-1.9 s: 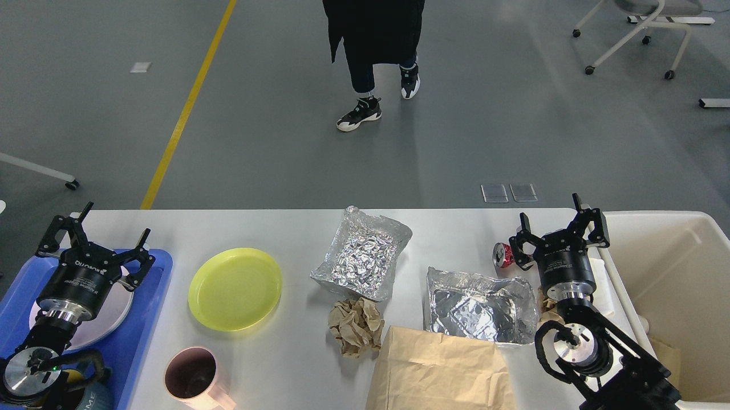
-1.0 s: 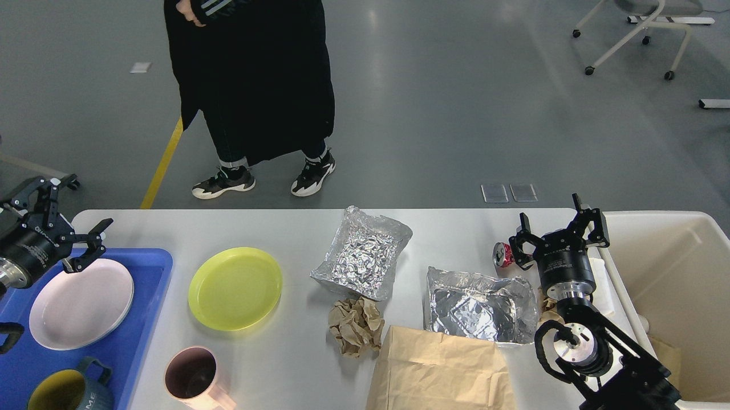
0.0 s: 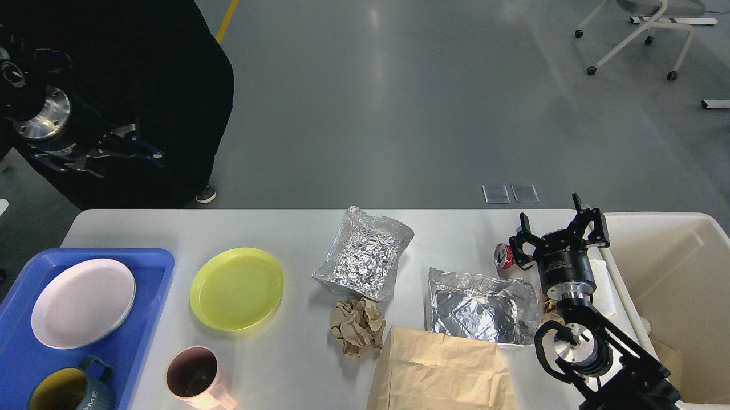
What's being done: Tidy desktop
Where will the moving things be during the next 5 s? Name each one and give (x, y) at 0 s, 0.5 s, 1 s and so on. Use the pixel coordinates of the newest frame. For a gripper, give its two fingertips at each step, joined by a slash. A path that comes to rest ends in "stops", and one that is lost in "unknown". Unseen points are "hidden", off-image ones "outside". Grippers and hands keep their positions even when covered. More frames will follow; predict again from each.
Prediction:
pink mug: (197, 380) (197, 380) (197, 380) (197, 380) (197, 380) (197, 380) (197, 380) (193, 372) (188, 360) (160, 316) (112, 285)
robot's left gripper: (165, 165)/(110, 171) (215, 179)/(149, 174) (199, 211)/(126, 221) (200, 248)/(130, 260) (193, 338)/(140, 335) (187, 366)/(139, 360) (182, 373)/(159, 370) (170, 379)/(169, 379) (168, 370)/(168, 370) (129, 308)/(129, 308) (82, 279)/(82, 279)

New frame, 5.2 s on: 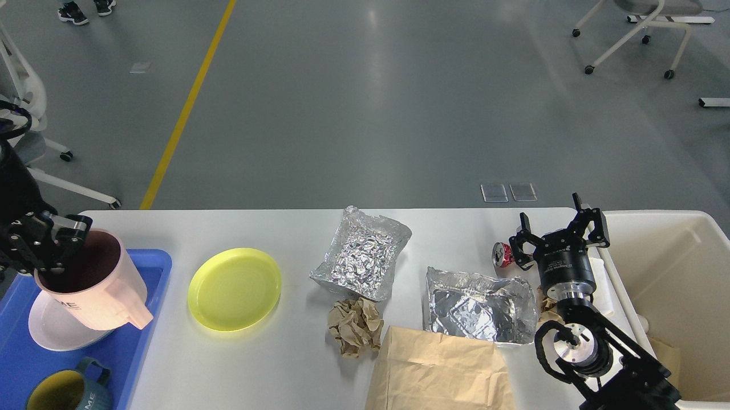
pink mug: (94, 281) hidden (0, 368) (1, 379) (0, 390) (2, 397) stops
robot's left gripper: (43, 279)/(43, 279) outside outside outside outside outside outside (44, 180)/outside (177, 134)/(109, 144) (183, 191)/(112, 201) (189, 239)/(123, 250)

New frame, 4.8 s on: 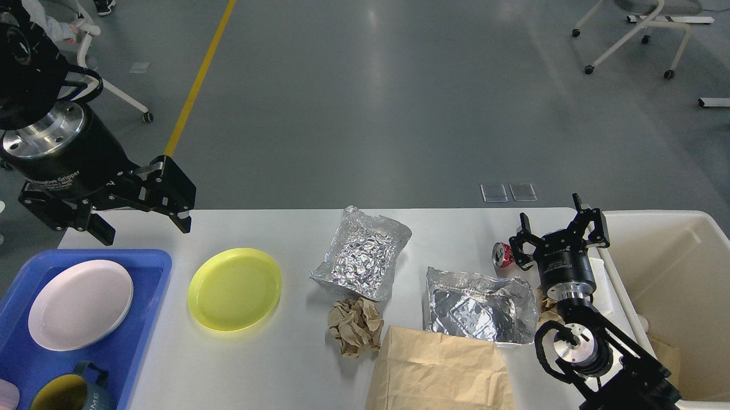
robot's left gripper: (184, 227)/(115, 237) (208, 259)/(151, 270) (225, 276)/(181, 298) (202, 309)/(159, 335) (204, 303)/(170, 331) (205, 304)/(174, 331) (204, 304)/(176, 329) (202, 306)/(182, 325) (203, 317)/(193, 327) (205, 328)/(203, 329) (208, 325)/(208, 325)

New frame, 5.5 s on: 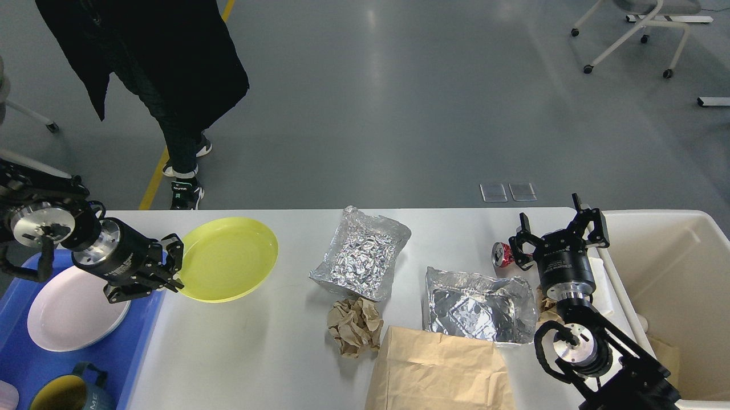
yellow plate: (225, 260) (169, 238) (119, 243) (74, 255) (63, 289) (74, 297) (79, 302) stops
robot's left gripper: (167, 286)/(167, 286) (108, 246)/(108, 246) (95, 249)/(95, 249) (10, 282)/(10, 282) (2, 317)/(2, 317) (19, 322)/(10, 329) (38, 302)/outside (41, 213)/outside (83, 68)/(89, 120) (124, 96)/(158, 138) (127, 178)/(171, 206)

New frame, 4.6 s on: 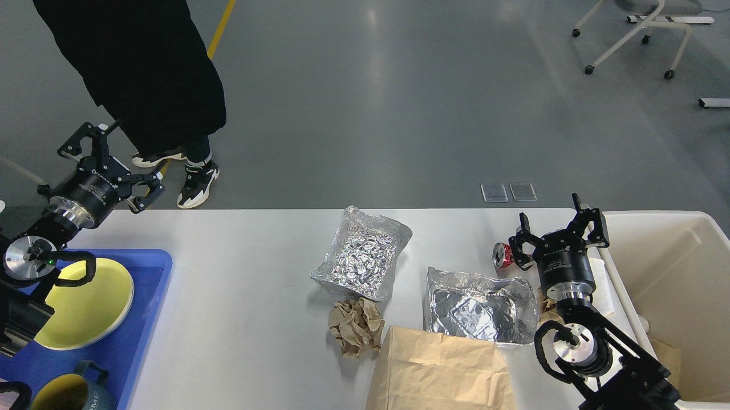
robot's left gripper: (125, 125)/(164, 161) (130, 190)/(174, 216) (126, 187)/(170, 212) (131, 172)/(179, 195) (142, 189)/(189, 210) (133, 188)/(182, 207) (118, 187)/(170, 202) stops
robot's right gripper: (571, 192)/(524, 211) (572, 192)/(524, 211) (572, 192)/(525, 211) (571, 193)/(524, 211) (571, 193)/(524, 211) (572, 193)/(524, 211) (572, 192)/(525, 211) (572, 192)/(524, 211) (572, 193)/(525, 211) (623, 158)/(571, 178) (631, 141)/(578, 165)

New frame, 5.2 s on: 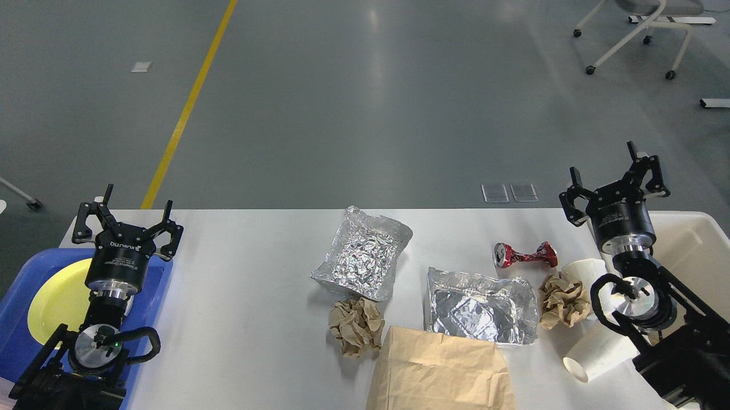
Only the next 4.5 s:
robot's right gripper: (625, 142)/(573, 166) (613, 160)/(566, 185) (608, 176)/(562, 200) (579, 166)/(535, 193) (562, 147)/(517, 176) (549, 141)/(518, 182) (509, 149)/(526, 186) (477, 187)/(527, 199) (540, 222)/(608, 221) (536, 243)/(605, 247)

